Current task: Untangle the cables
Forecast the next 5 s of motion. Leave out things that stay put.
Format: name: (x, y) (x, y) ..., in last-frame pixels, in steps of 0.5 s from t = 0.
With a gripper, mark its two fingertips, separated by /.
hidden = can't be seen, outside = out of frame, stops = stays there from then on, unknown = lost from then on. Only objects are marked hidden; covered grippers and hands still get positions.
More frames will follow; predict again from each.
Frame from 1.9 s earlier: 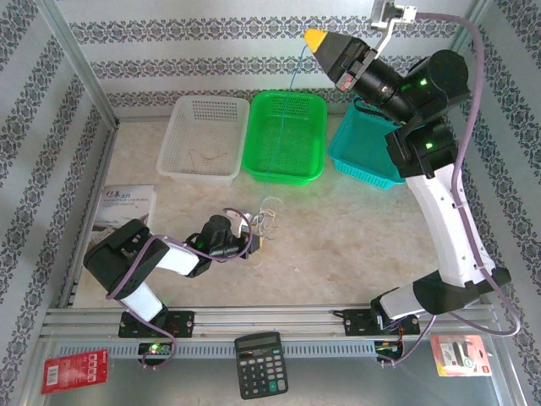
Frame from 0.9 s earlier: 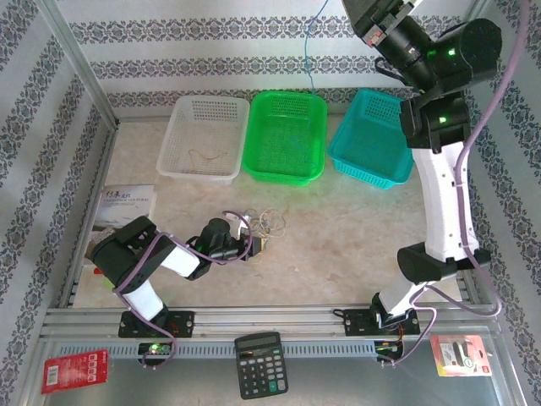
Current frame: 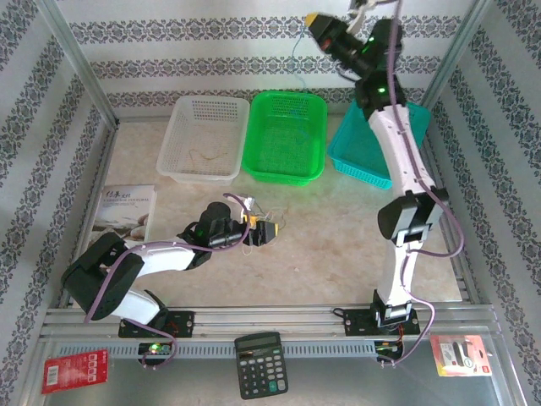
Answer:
blue cable: (298, 106) (294, 137) (292, 156) stops
robot's left gripper: (259, 220)/(277, 227) (254, 219)/(274, 226) (249, 220)/(270, 226) (235, 211)/(258, 216) (232, 210)/(258, 215) (229, 208)/(255, 212) (211, 188)/(239, 189) (200, 180)/(227, 177) (204, 184)/(231, 181) (206, 188)/(232, 184) (210, 191)/(236, 188)
robot's right gripper: (307, 18)/(308, 18) (279, 100)/(289, 107) (283, 100)/(297, 105) (286, 168)/(301, 170) (296, 200)/(309, 201) (289, 204)/(300, 204) (289, 205)/(300, 205) (289, 205)/(299, 205) (287, 202)/(294, 202) (289, 202)/(290, 202) (290, 187)/(290, 187)

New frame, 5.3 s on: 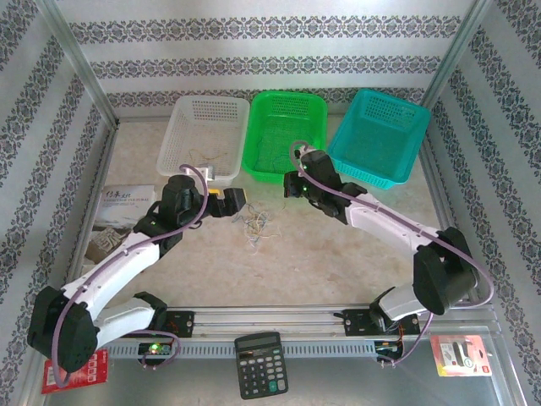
yellow cable: (267, 209) (269, 199) (268, 200) (267, 201) (268, 192) (270, 183) (268, 170) (241, 144) (220, 135) (223, 141) (224, 142)
robot's left gripper: (220, 192)/(244, 193) (242, 191)/(257, 195) (257, 184)/(268, 190) (268, 186)/(274, 189) (271, 185)/(271, 185) (271, 178)/(271, 178) (270, 167)/(270, 167) (236, 113)/(236, 113) (216, 109)/(222, 108) (204, 114)/(228, 113) (202, 134)/(227, 131)
robot's right gripper: (287, 179)/(287, 179) (276, 170)/(276, 170) (268, 176)/(268, 176) (265, 177)/(266, 177) (291, 178)/(304, 178) (271, 201)/(285, 197) (273, 196)/(273, 196) (275, 208)/(287, 205) (284, 207)/(296, 205) (286, 210)/(298, 208) (285, 210)/(298, 209)

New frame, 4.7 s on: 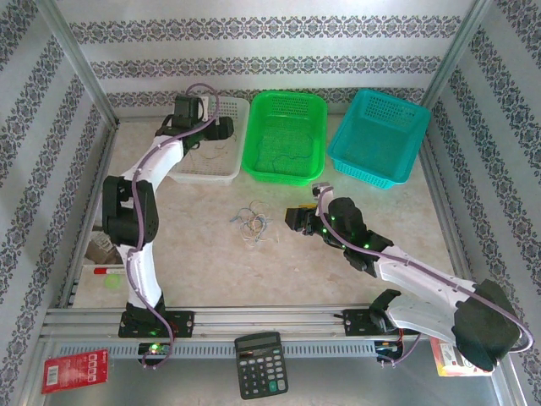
blue cable: (251, 222) (251, 222) (251, 222) (251, 222) (252, 223) (253, 223) (255, 223) (256, 218) (256, 210) (261, 198) (263, 195)
robot's left gripper: (203, 127)/(228, 126) (202, 138)/(226, 134) (207, 168)/(228, 160) (218, 192)/(240, 188) (222, 209)/(238, 209) (227, 221)/(240, 222) (231, 219)/(240, 220) (236, 214)/(236, 214) (237, 199)/(237, 199) (246, 187)/(246, 187) (247, 190)/(247, 190)
robot's right gripper: (286, 210)/(299, 208) (281, 213)/(294, 211) (269, 231)/(282, 228) (270, 234)/(284, 231) (272, 235)/(285, 232) (276, 232)/(289, 229) (274, 233)/(287, 231) (274, 234)/(287, 232) (274, 233)/(286, 231) (274, 232)/(286, 230) (294, 201)/(307, 201)

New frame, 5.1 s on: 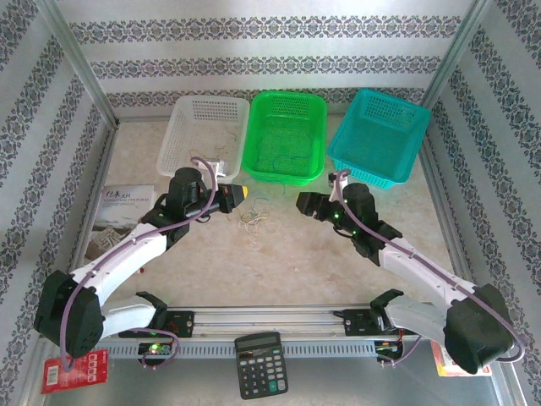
blue cable: (263, 195) (263, 195) (263, 195) (261, 188) (257, 182) (254, 175) (249, 164) (241, 145) (262, 127) (270, 133) (271, 146)
robot's left gripper: (246, 190)/(247, 190) (247, 189)/(247, 189) (247, 187)/(247, 187) (247, 189)/(247, 189) (239, 196)/(252, 198) (236, 176)/(254, 185) (251, 174)/(261, 179) (256, 190)/(261, 192) (254, 197)/(260, 198) (248, 187)/(260, 191) (242, 185)/(257, 189)
robot's right gripper: (297, 196)/(311, 198) (282, 180)/(295, 185) (274, 183)/(284, 186) (280, 177)/(280, 177) (277, 156)/(277, 156) (263, 165)/(264, 165) (260, 149)/(261, 149) (258, 112)/(258, 112) (278, 77)/(278, 77) (289, 71)/(289, 71) (278, 109)/(289, 113)

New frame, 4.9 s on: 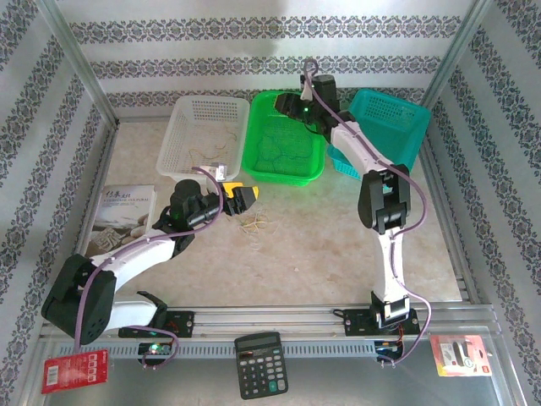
robot's left gripper: (243, 185)/(257, 189) (238, 187)/(256, 190) (228, 193)/(250, 194) (210, 206)/(235, 198) (186, 204)/(208, 188) (183, 203)/(204, 186) (184, 205)/(204, 188) (186, 208)/(206, 191) (208, 200)/(223, 190) (237, 202)/(246, 198) (244, 200)/(250, 198)
robot's right gripper: (278, 102)/(287, 106) (281, 99)/(294, 103) (267, 158)/(280, 156) (267, 213)/(281, 209) (238, 210)/(249, 205) (233, 214)/(242, 209) (234, 213)/(240, 210) (241, 212)/(242, 212) (253, 202)/(253, 202) stops

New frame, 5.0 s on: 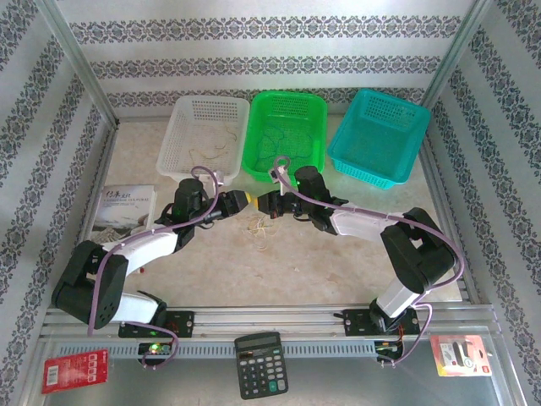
yellow cable: (257, 217) (257, 217) (257, 217) (257, 216) (258, 216) (262, 200) (265, 171) (258, 148) (242, 139) (213, 134) (210, 142)
robot's left gripper: (244, 200)/(250, 198) (248, 196)/(250, 196) (247, 195)/(253, 193) (248, 194)/(252, 193) (251, 195)/(251, 195) (258, 180)/(258, 180) (255, 153)/(256, 153) (244, 129)/(244, 129) (212, 112)/(212, 112) (199, 104)/(199, 104) (199, 114)/(206, 110)
robot's right gripper: (254, 202)/(255, 202) (255, 204)/(255, 203) (255, 203)/(255, 203) (254, 202)/(255, 202) (256, 202)/(256, 202) (253, 203)/(259, 202) (257, 207)/(263, 207) (262, 214)/(270, 213) (262, 202)/(273, 201) (270, 205)/(281, 203) (278, 209)/(289, 206)

